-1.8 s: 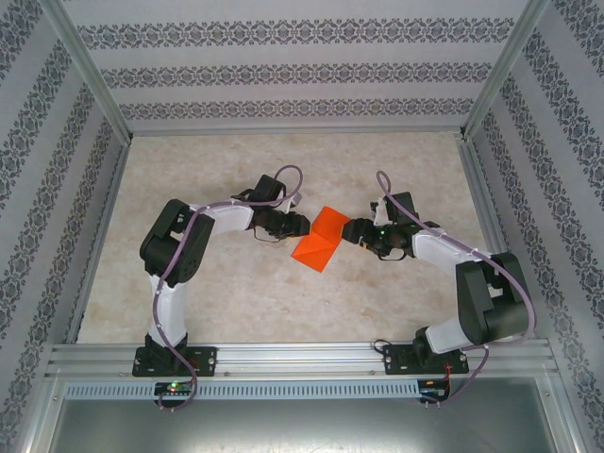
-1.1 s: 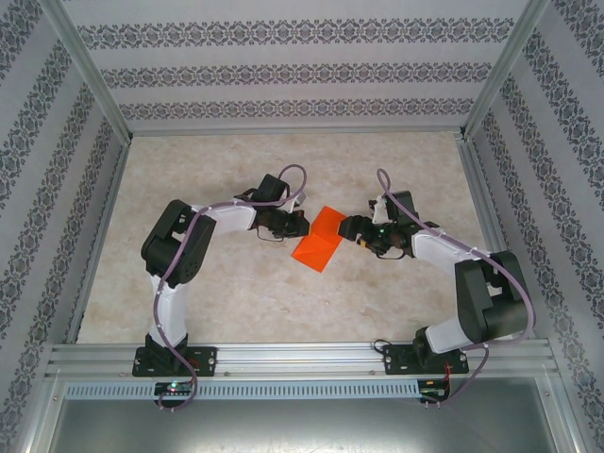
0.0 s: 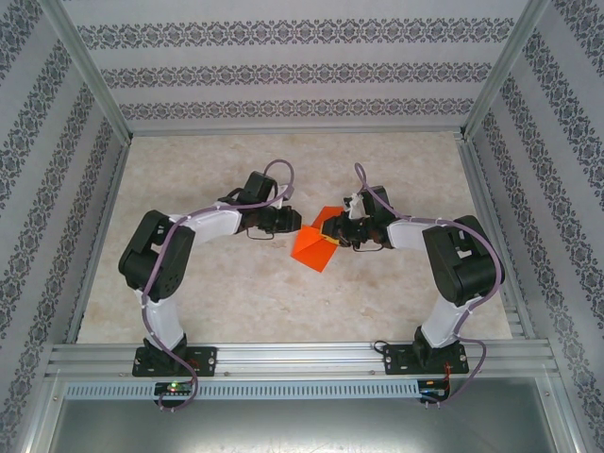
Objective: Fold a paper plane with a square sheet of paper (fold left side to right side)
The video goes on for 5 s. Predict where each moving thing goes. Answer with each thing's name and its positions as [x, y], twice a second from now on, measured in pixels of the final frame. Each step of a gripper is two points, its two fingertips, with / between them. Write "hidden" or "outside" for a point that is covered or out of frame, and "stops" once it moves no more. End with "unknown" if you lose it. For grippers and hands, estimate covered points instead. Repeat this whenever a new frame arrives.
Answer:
orange paper sheet: [319, 239] [311, 214] [303, 190] [297, 170] [296, 176] [285, 199] [274, 224] [278, 243] [279, 251] stops
robot's left gripper: [297, 226]/[302, 226] [264, 220]/[283, 215] [279, 191]/[286, 188] [276, 179]/[278, 179] [278, 184]/[278, 184] [271, 214]/[272, 214] [282, 239]/[282, 239] [291, 261]/[297, 265] [305, 249]/[326, 257] [244, 241]/[273, 236] [240, 253]/[258, 242]
robot's right gripper: [320, 233]/[323, 236] [321, 213]/[321, 213] [307, 177]/[307, 177] [305, 177]/[305, 177] [312, 180]/[314, 180] [382, 194]/[401, 197] [409, 202]/[442, 206] [418, 204]/[452, 209] [393, 208]/[420, 212] [334, 220]/[351, 221] [289, 228]/[296, 229]

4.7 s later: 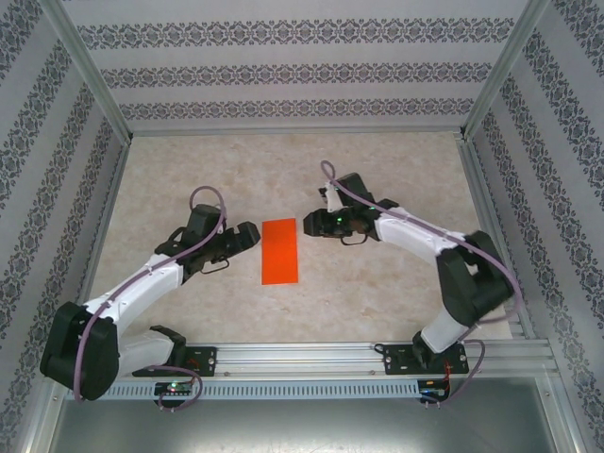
orange paper sheet: [279, 251] [280, 251] [281, 251] [281, 251] [283, 252] [286, 250] [288, 248] stops
robot's left gripper: [231, 246]/[256, 235] [245, 256]/[262, 245] [256, 258]/[269, 248] [263, 256]/[274, 248] [267, 257]/[275, 251] [272, 254]/[272, 254] [276, 250]/[277, 250] [276, 251]/[277, 251] [279, 249]/[279, 249] [278, 250]/[279, 250] [265, 243]/[271, 239]
robot's right gripper: [306, 229]/[317, 229] [286, 226]/[293, 227] [290, 230]/[296, 230] [290, 230]/[296, 230] [291, 230]/[296, 230] [290, 227]/[300, 227] [302, 251]/[316, 244] [291, 296]/[303, 275] [279, 282]/[286, 269] [284, 272]/[284, 272] [286, 270]/[286, 270]

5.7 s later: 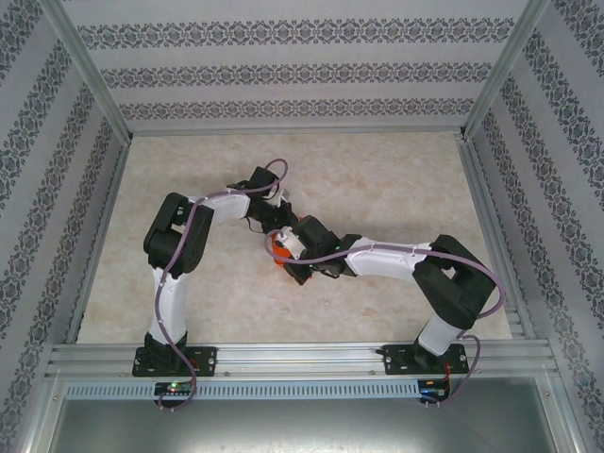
robot's left gripper: [297, 231]/[299, 230] [299, 233]/[299, 233] [300, 233]/[300, 233] [300, 233]/[300, 233] [300, 233]/[300, 233] [300, 233]/[300, 233] [299, 233]/[303, 231] [289, 210]/[294, 208] [286, 236]/[288, 235] [297, 245]/[298, 245] [291, 254]/[292, 253]
robot's right gripper: [288, 267]/[288, 267] [299, 255]/[299, 255] [303, 250]/[303, 250] [306, 250]/[306, 250] stops

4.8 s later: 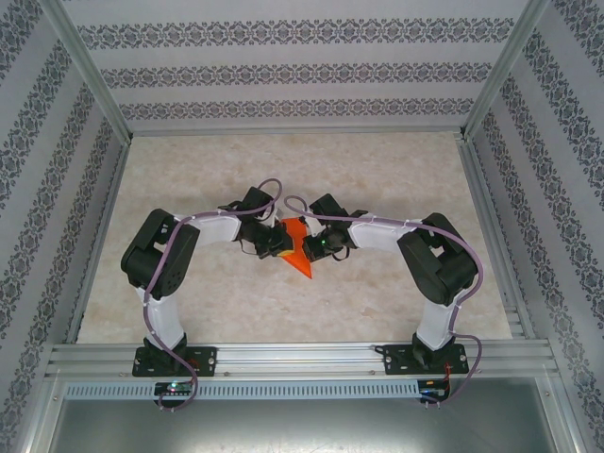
robot's right gripper: [308, 254]/[308, 254] [308, 254]/[308, 254] [306, 244]/[313, 242] [298, 262]/[301, 262] [297, 269]/[300, 269] [301, 273]/[304, 272] [304, 275]/[307, 275] [313, 279]/[314, 279] [306, 271]/[306, 271] stops

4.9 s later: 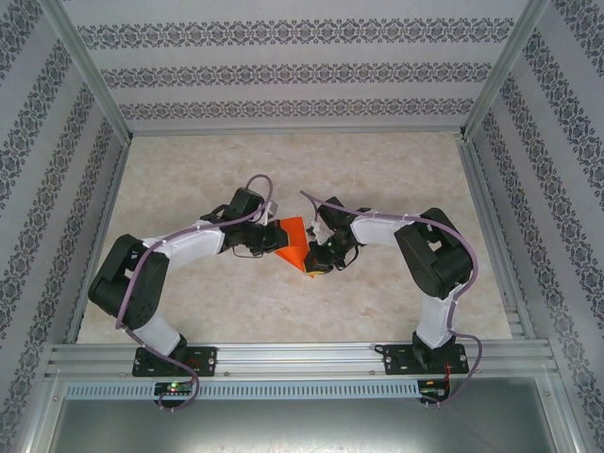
robot's left gripper: [289, 245]/[289, 245] [300, 265]/[300, 265] [300, 265]/[300, 265] [298, 264]/[298, 264] [276, 252]/[277, 252] [267, 239]/[267, 239] [298, 255]/[298, 255] [297, 254]/[297, 254] [297, 254]/[298, 254] [273, 227]/[285, 223] [262, 251]/[276, 244]
robot's right gripper: [308, 273]/[308, 273] [308, 273]/[308, 273] [308, 273]/[308, 273] [308, 273]/[308, 273] [308, 273]/[308, 273] [308, 273]/[308, 273] [308, 273]/[308, 273] [311, 274]/[311, 274] [324, 278]/[325, 278] [306, 249]/[316, 248] [301, 244]/[305, 244]

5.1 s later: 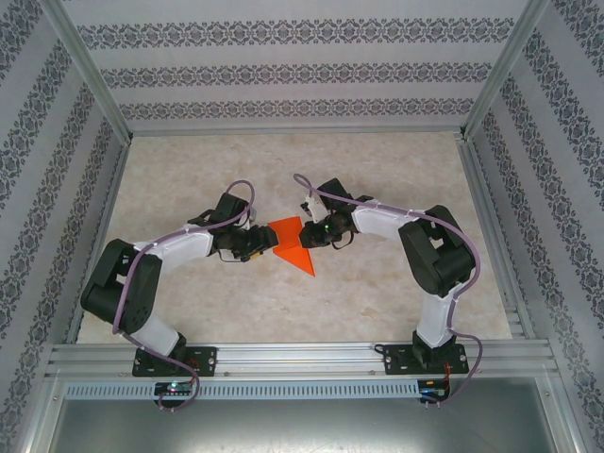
robot's left gripper: [262, 252]/[277, 245] [268, 254]/[282, 245] [281, 247]/[289, 242] [288, 241]/[293, 238] [289, 238]/[294, 235] [289, 236]/[293, 233] [283, 239]/[293, 232] [262, 226]/[277, 215] [270, 239]/[278, 233] [283, 243]/[293, 236] [288, 243]/[297, 237]
robot's right gripper: [302, 244]/[304, 244] [304, 244]/[304, 244] [307, 241]/[307, 241] [310, 238]/[320, 234] [298, 265]/[308, 258] [298, 260]/[306, 254] [301, 257]/[303, 256] stops

